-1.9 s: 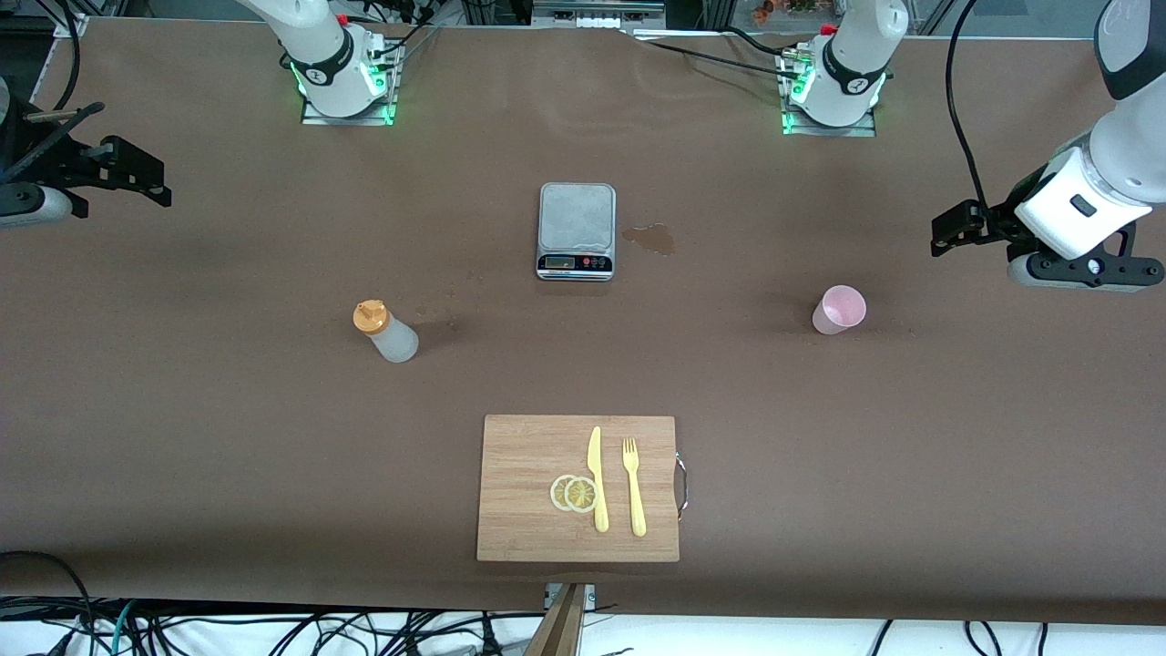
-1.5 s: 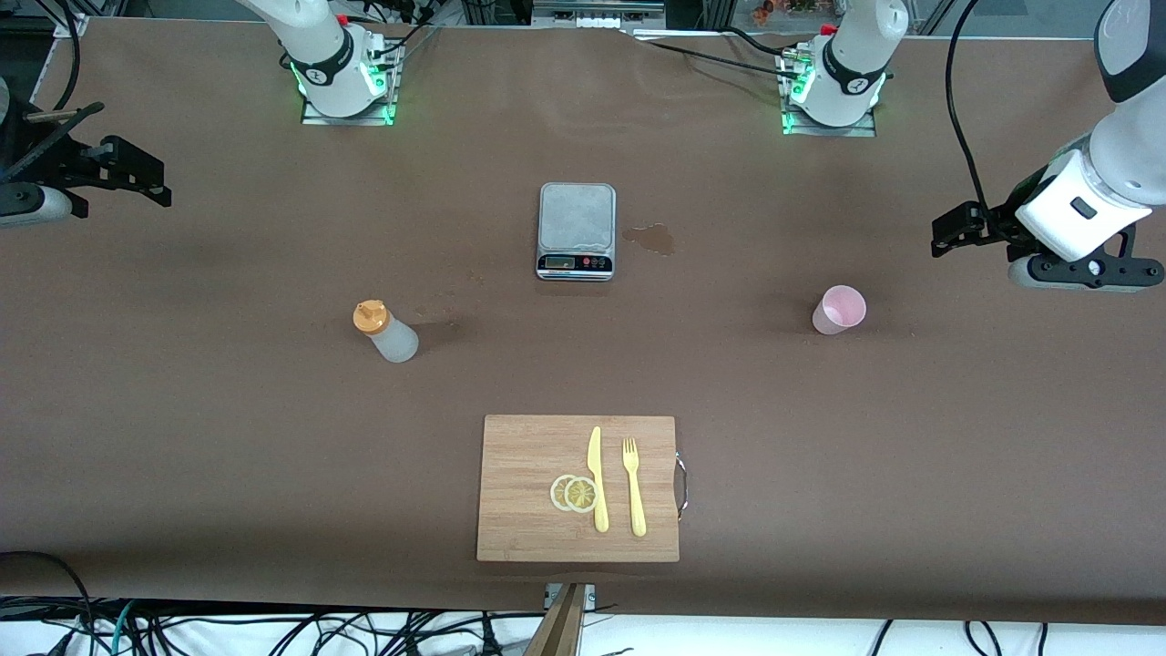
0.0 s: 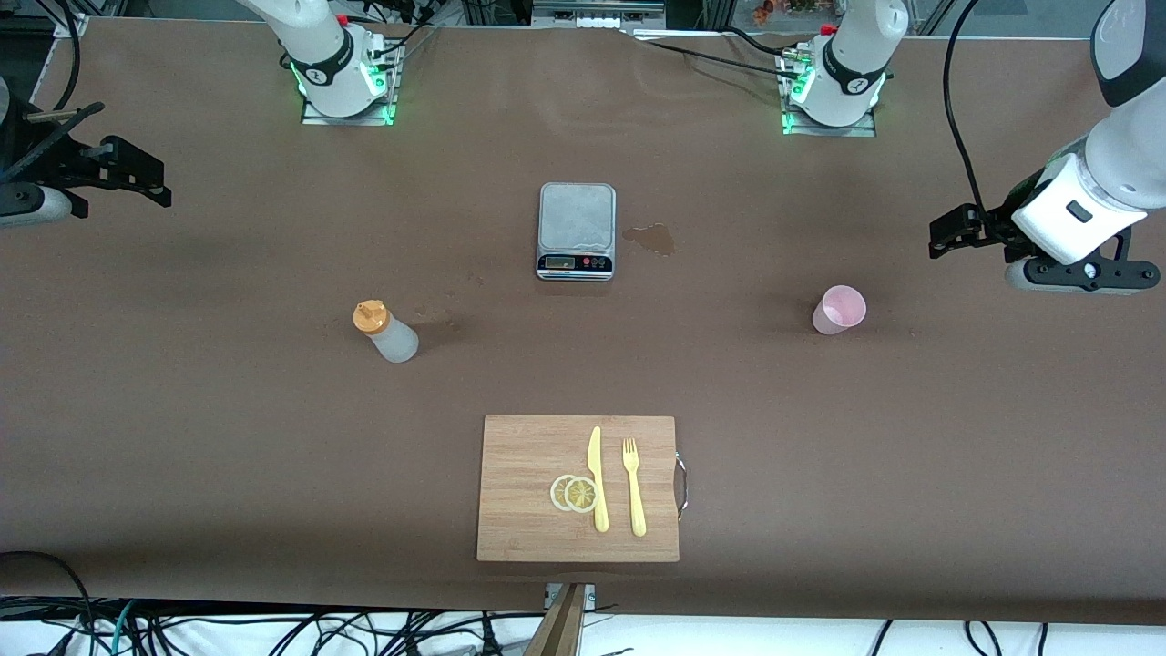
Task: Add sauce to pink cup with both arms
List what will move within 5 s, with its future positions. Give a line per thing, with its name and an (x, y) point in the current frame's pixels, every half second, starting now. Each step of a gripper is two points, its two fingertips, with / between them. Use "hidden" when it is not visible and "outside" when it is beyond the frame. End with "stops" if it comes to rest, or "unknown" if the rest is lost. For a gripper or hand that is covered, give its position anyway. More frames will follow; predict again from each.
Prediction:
pink cup: (838, 310) (838, 310) (838, 310) (838, 310) (838, 310) (838, 310) (838, 310) (838, 310) (830, 307) (780, 287) (680, 246)
robot's left gripper: (934, 251)/(1002, 254) (934, 251)/(1002, 254) (934, 251)/(1002, 254) (934, 251)/(1003, 254) (928, 258)/(995, 261) (895, 300)/(955, 302) (855, 319)/(907, 324) (844, 305)/(883, 309) (860, 311)/(862, 311) (807, 293)/(809, 294) (659, 224)/(661, 224)
robot's right gripper: (88, 210)/(165, 200) (88, 210)/(165, 200) (88, 210)/(165, 200) (88, 210)/(165, 200) (88, 210)/(165, 201) (88, 211)/(165, 201) (81, 212)/(159, 203) (74, 209)/(151, 201) (96, 199)/(169, 186) (133, 211)/(201, 187) (129, 209)/(198, 185)

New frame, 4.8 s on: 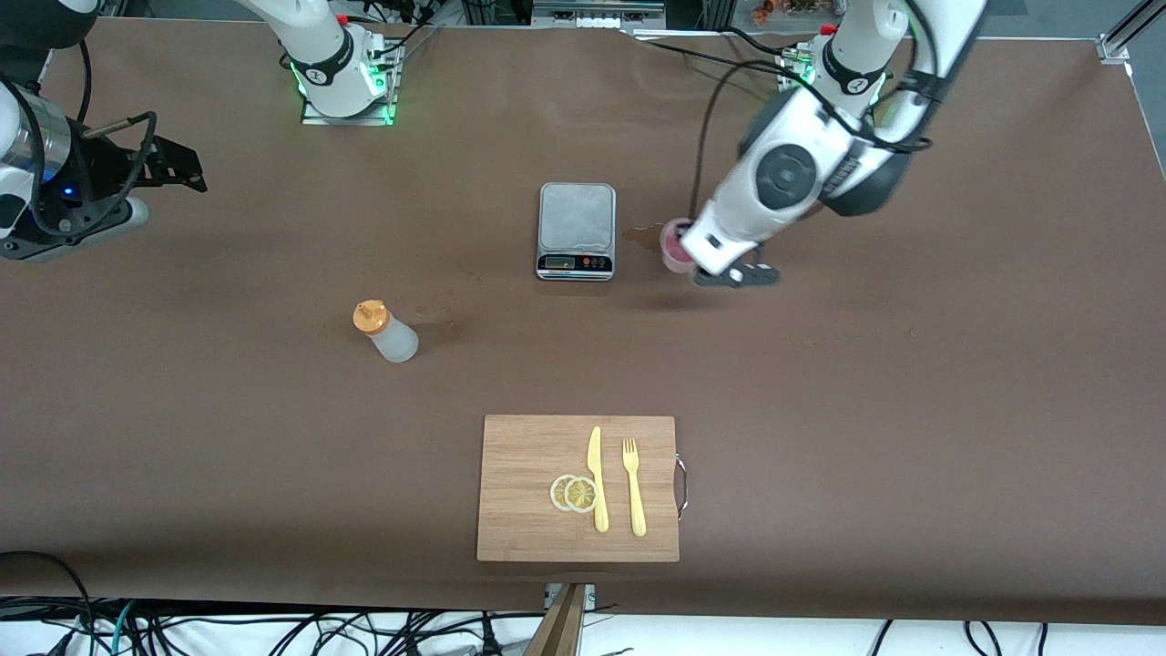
pink cup: (680, 246) hidden hidden (588, 197) stops
robot's left gripper: (703, 245)/(705, 245) (601, 196)/(603, 196) (590, 192)/(622, 190) (662, 195)/(723, 186) (819, 254)/(883, 258) (894, 227)/(963, 234) stops
robot's right gripper: (131, 210)/(199, 186) (122, 205)/(192, 181) (111, 209)/(183, 189) (167, 208)/(227, 178) (225, 232)/(265, 186) (254, 269)/(276, 216) (297, 307)/(302, 254) (348, 327)/(345, 277) (353, 344)/(350, 295) (381, 355)/(380, 307) (409, 349)/(405, 303)

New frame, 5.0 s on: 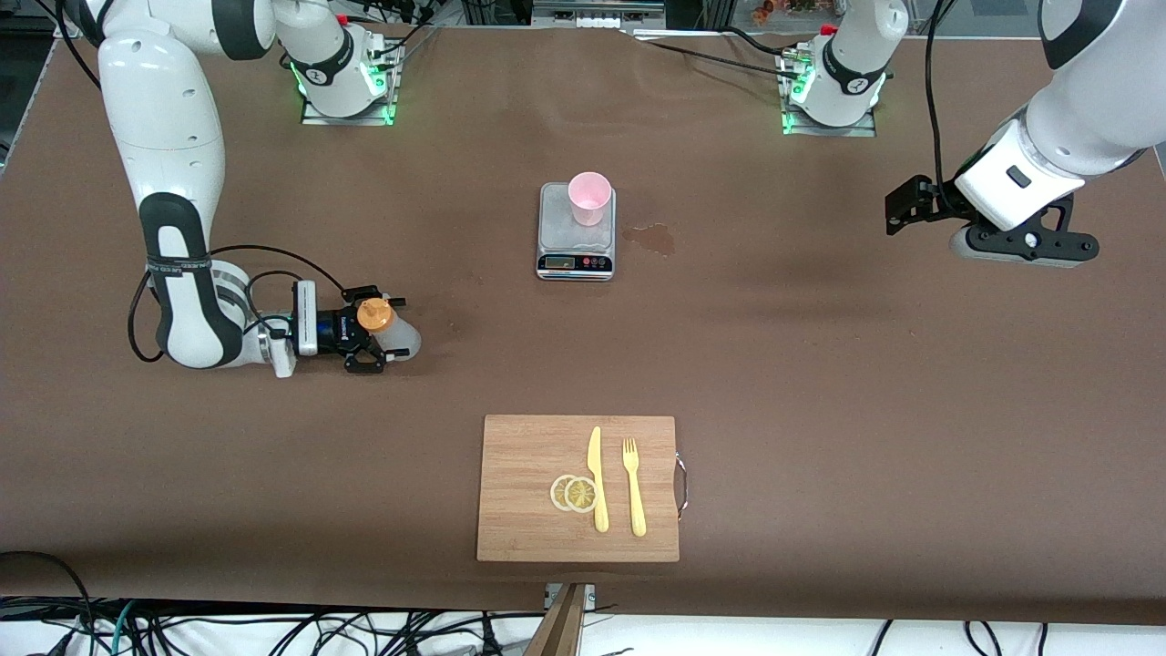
sauce bottle with orange cap: (390, 330) (394, 327) (395, 324) (395, 322) (391, 319) (386, 324) (378, 330) (388, 325) (403, 285) (427, 250) (459, 225)
robot's right gripper: (409, 349)/(405, 303) (414, 338)/(408, 292) (411, 326)/(405, 285) (414, 329)/(409, 291) (417, 317)/(415, 301) (415, 318)/(413, 308) (407, 323)/(403, 313) (420, 328)/(417, 317) (421, 288)/(418, 275) (462, 255)/(461, 243) (476, 243)/(476, 231)

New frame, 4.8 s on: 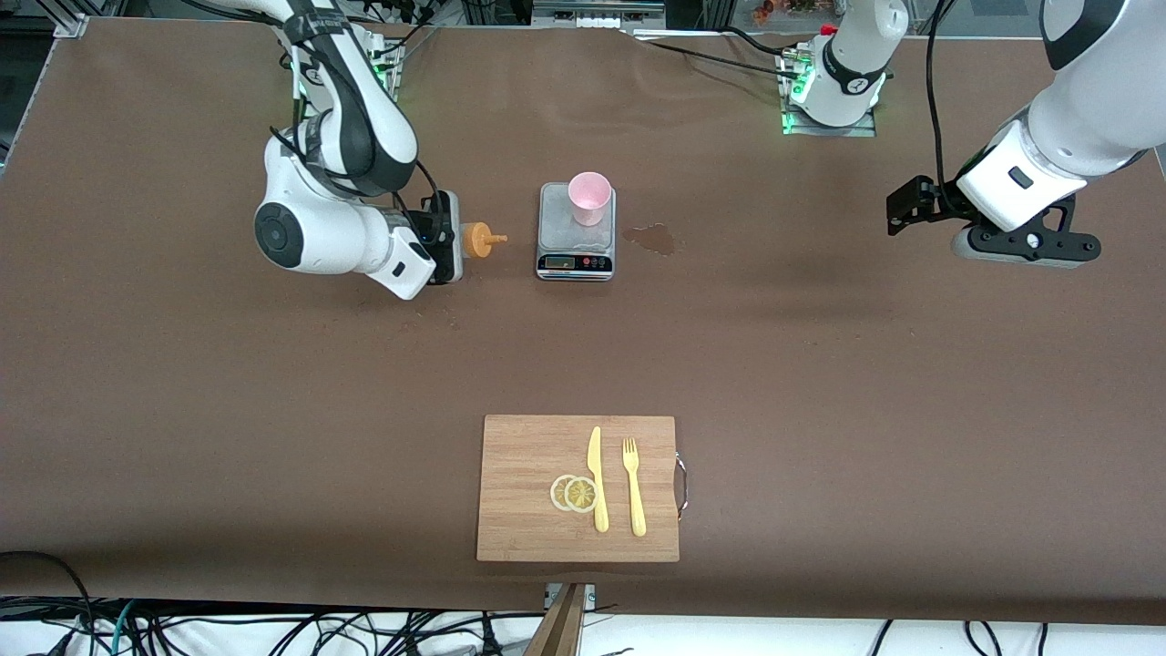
sauce bottle with orange cap: (439, 239) (479, 211) (503, 190) (515, 179) (515, 178) (515, 181) (517, 183) stops
robot's right gripper: (466, 250)/(465, 238) (497, 225)/(497, 213) (515, 202)/(516, 190) (525, 186)/(525, 174) (521, 188)/(521, 177) (512, 192)/(513, 181) (515, 199)/(515, 188) (517, 202)/(517, 191) stops

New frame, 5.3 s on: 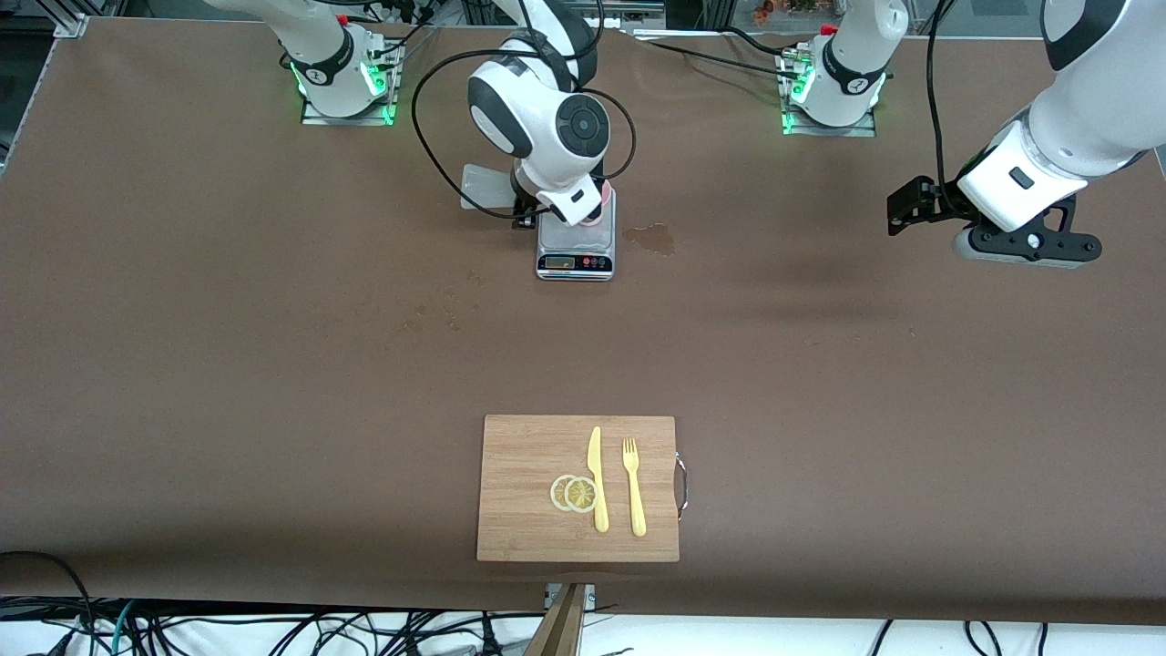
sauce bottle with orange cap: (514, 191) (504, 193) (478, 206) (418, 239) (357, 272) (348, 286) (367, 289) (381, 292) stops
robot's right gripper: (515, 207)/(515, 196) (512, 198)/(513, 187) (488, 217)/(487, 205) (418, 254)/(415, 242) (371, 278)/(366, 268) (368, 282)/(364, 273) (390, 284)/(385, 274) (403, 288)/(393, 266) (357, 316)/(343, 276) (267, 324)/(251, 280) (205, 314)/(197, 258)

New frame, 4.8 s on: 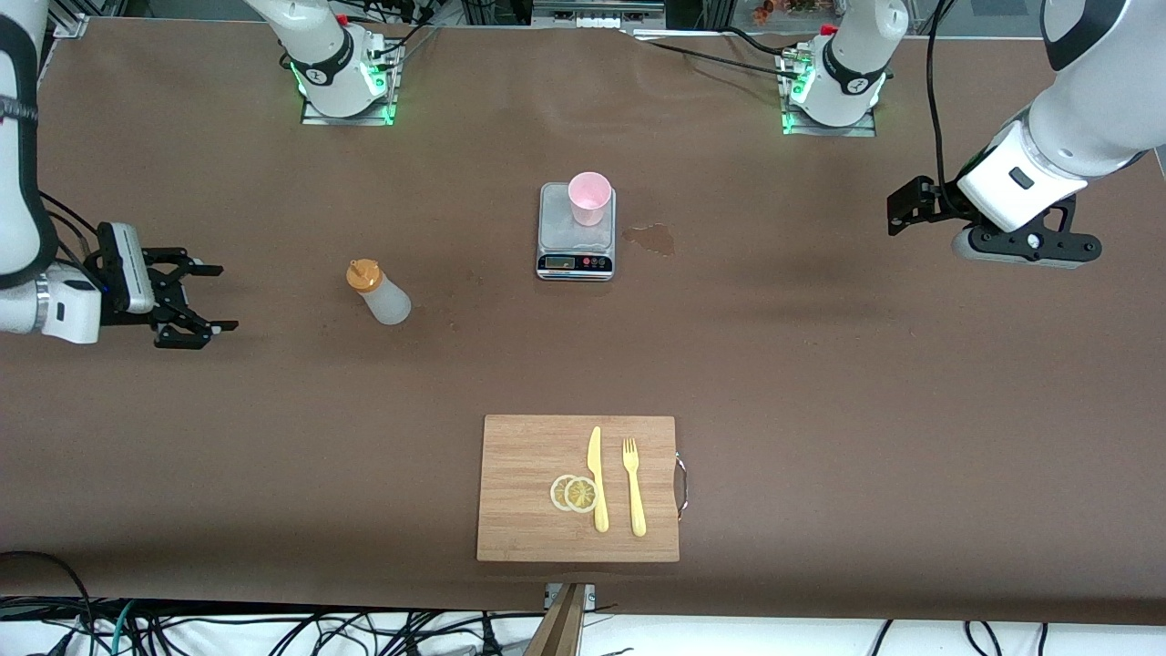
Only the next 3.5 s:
robot's right gripper: (234, 323)/(220, 273) (165, 301)/(172, 240) (123, 250)/(173, 198) (122, 184)/(193, 159) (108, 174)/(182, 157) (109, 174)/(183, 157) (99, 171)/(174, 155) (97, 171)/(171, 155)

